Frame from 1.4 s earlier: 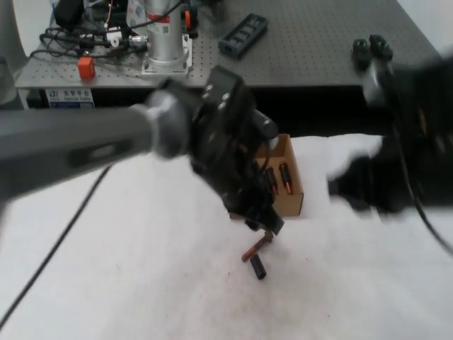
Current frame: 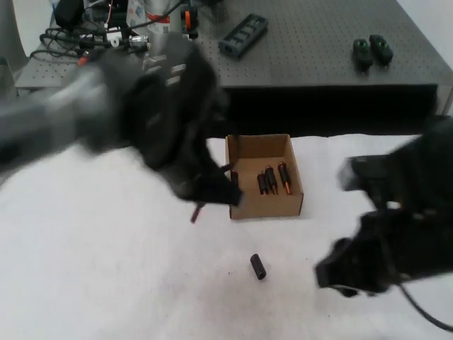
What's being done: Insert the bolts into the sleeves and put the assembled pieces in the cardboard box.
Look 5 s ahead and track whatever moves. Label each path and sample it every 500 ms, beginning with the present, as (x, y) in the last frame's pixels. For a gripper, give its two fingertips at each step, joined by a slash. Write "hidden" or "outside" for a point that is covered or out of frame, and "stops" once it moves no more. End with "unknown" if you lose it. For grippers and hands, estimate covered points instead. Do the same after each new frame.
copper-colored bolt: (204, 202) (172, 232) (161, 247) (202, 228) (257, 182) (264, 187) (273, 198) (264, 196) (250, 190) (244, 188) (245, 188)
black sleeve: (258, 266) (258, 266) (258, 266) (271, 266) (282, 309) (264, 245) (269, 221) (261, 205) (249, 192) (244, 187) (245, 187)
left gripper: (212, 200)/(202, 195) (178, 232)/(168, 227) (166, 247)/(156, 242) (211, 221)/(204, 214) (265, 170)/(260, 165) (271, 173)/(266, 167) (276, 180)/(271, 174) (224, 239)/(217, 216) (157, 311)/(150, 268) (116, 336)/(101, 299) (90, 329)/(65, 316)
right gripper: (323, 279)/(349, 292) (271, 271)/(296, 268) (256, 270)/(265, 266) (269, 270)/(277, 265) (282, 314)/(286, 304) (264, 249)/(267, 240) (268, 224)/(272, 217) (257, 209)/(267, 203) (243, 196)/(259, 193) (260, 215)/(277, 211) (299, 254)/(313, 247)

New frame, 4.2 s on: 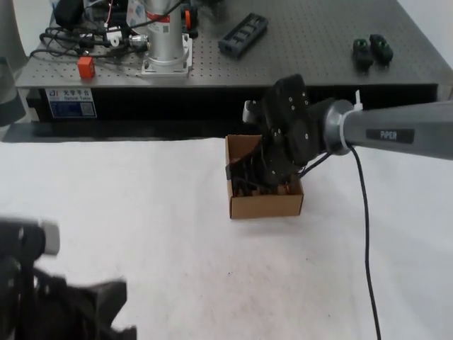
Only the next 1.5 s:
left gripper: (131, 339)/(122, 289) (105, 333)/(86, 306) (80, 327)/(50, 323) (54, 320)/(14, 339)
right gripper: (237, 191)/(256, 188) (276, 230)/(291, 225) (315, 270)/(327, 262) (353, 309)/(362, 299)

